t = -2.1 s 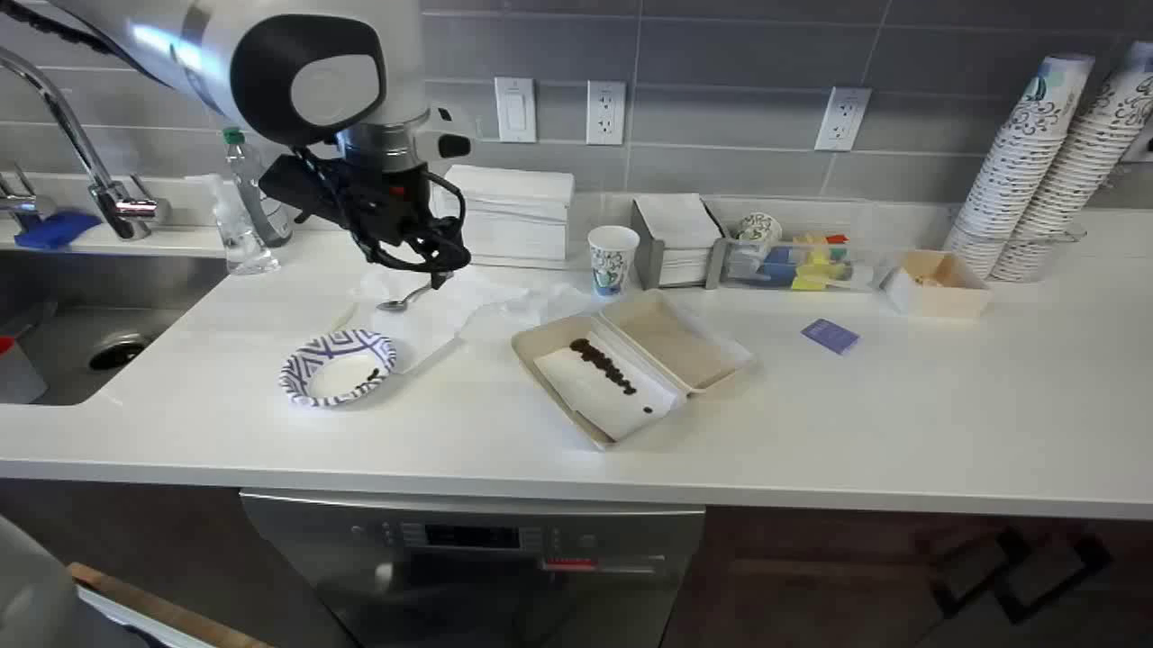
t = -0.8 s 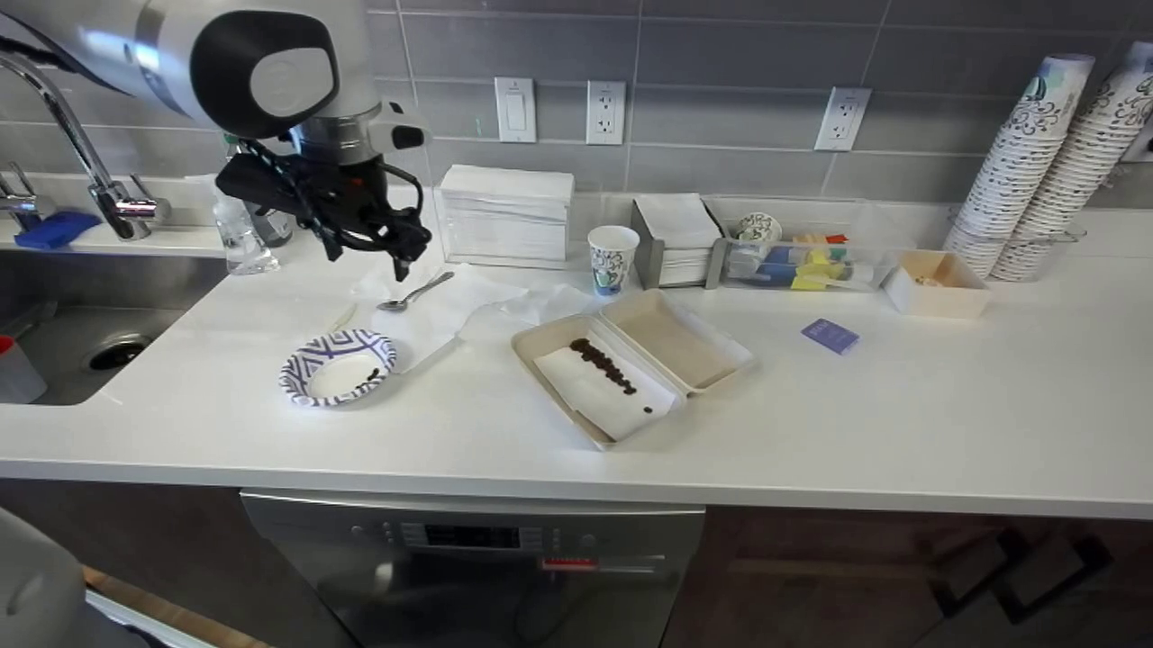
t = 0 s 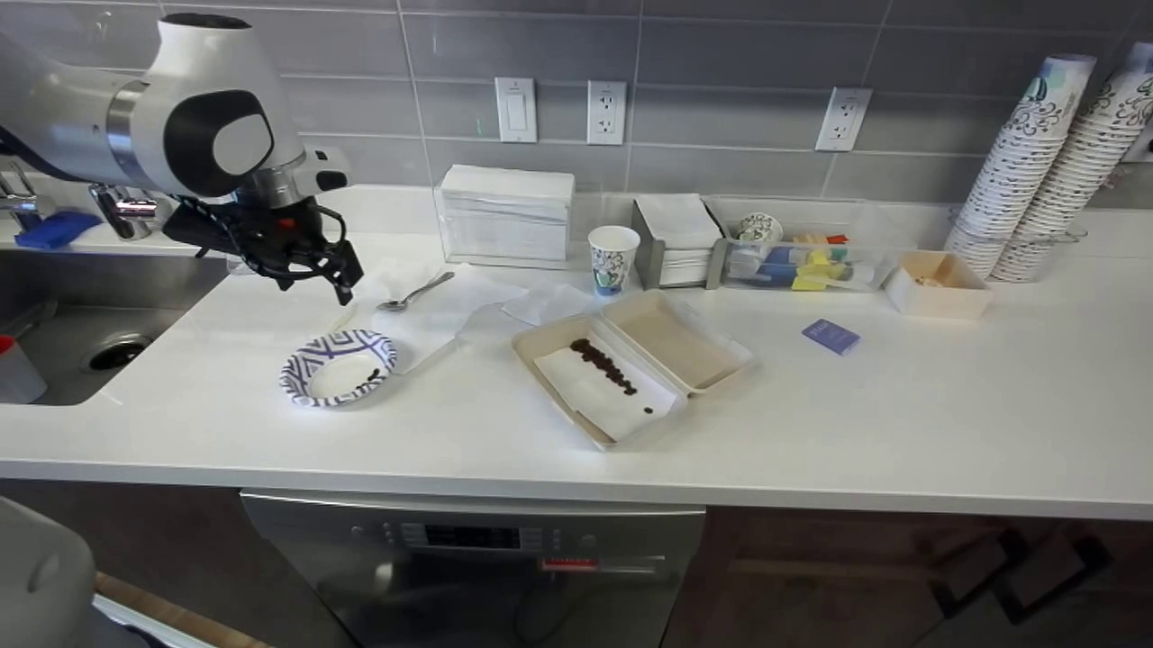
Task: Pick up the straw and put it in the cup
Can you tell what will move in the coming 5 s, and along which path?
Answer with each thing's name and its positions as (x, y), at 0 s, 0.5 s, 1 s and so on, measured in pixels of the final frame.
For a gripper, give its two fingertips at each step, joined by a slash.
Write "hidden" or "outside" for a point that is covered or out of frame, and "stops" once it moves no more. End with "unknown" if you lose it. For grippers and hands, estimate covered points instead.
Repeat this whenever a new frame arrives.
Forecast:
white wrapped straw: (331, 331) (331, 331) (331, 331) (331, 331) (331, 331) (330, 331) (327, 330) (324, 329) (349, 273) (376, 212) (414, 188)
gripper: (346, 300)/(291, 287) (347, 297)/(291, 284) (342, 315)/(297, 308) (340, 322)/(304, 317) (340, 336)/(306, 331) (339, 345)/(311, 340) (332, 341)/(325, 340) (323, 334)/(317, 333) (312, 276)/(305, 275) (359, 228)/(353, 226) (439, 196)/(433, 194)

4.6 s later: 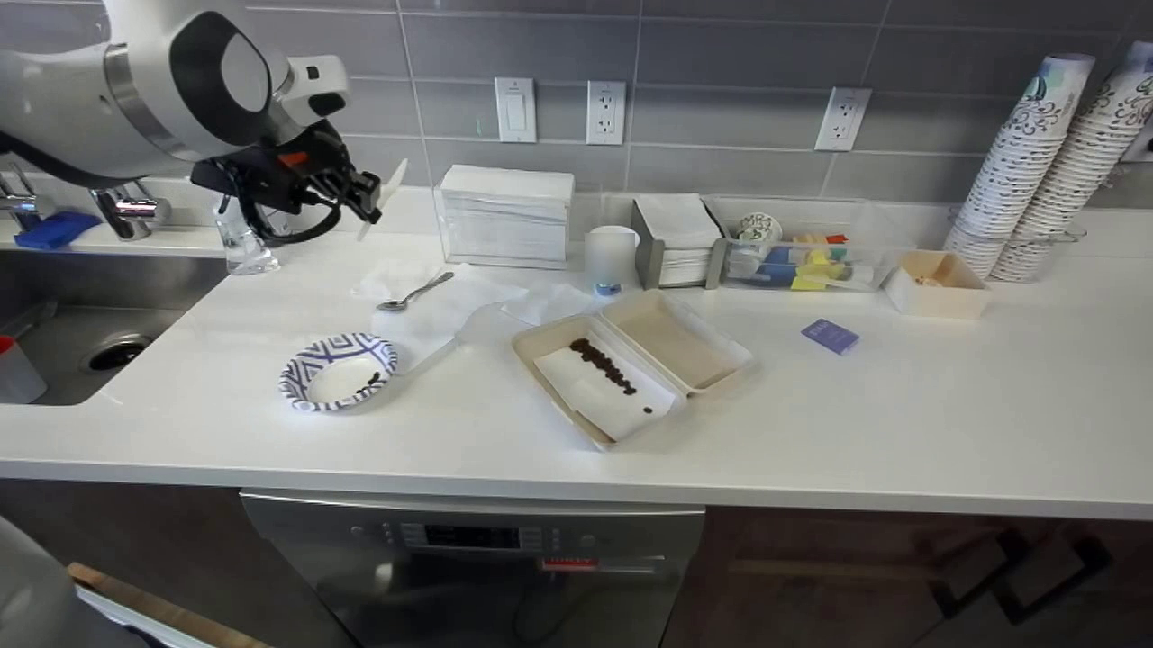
white wrapped straw: (382, 200) (422, 185) (463, 171) (519, 162) (575, 153) (613, 167) (624, 199) (629, 214) (625, 223) (623, 236) (622, 251)
gripper: (377, 218)/(370, 216) (443, 196)/(437, 194) (455, 194)/(449, 192) (545, 165)/(539, 163) (584, 167)/(578, 165) (609, 191)/(604, 189) (620, 221)/(615, 219) (624, 232)/(620, 230) (619, 241)/(615, 239) (621, 248)/(610, 243) (623, 229)/(594, 218)

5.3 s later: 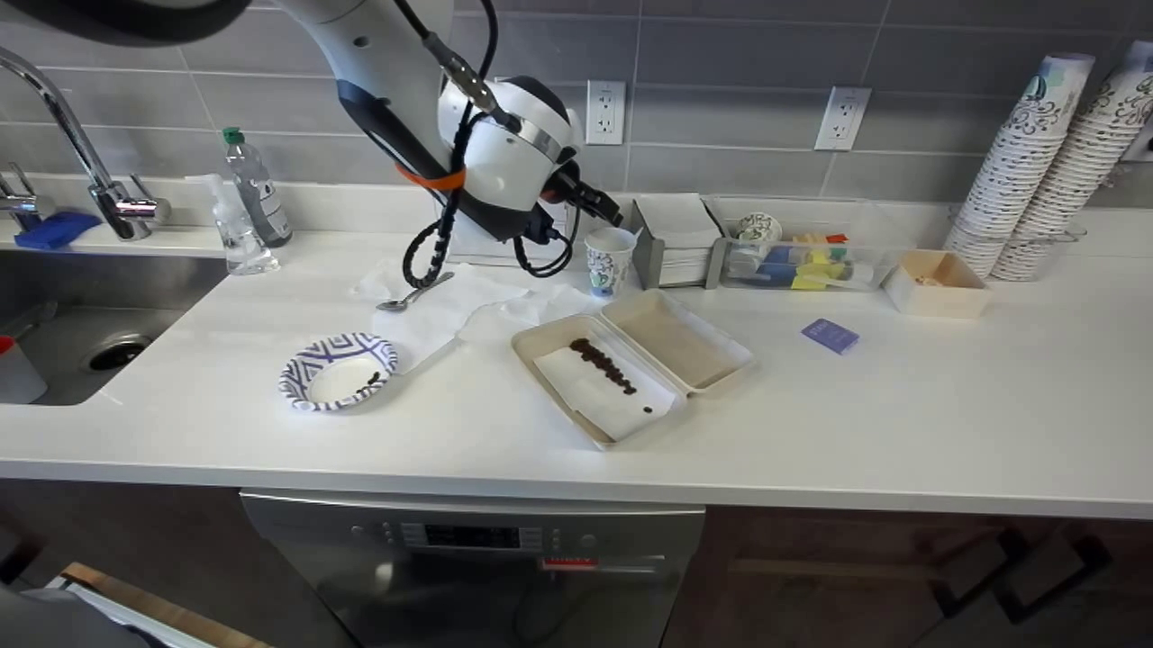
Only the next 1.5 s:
gripper: (619, 221)/(597, 212) (595, 207)/(592, 206) (536, 236)/(526, 232) (476, 234)/(441, 222)

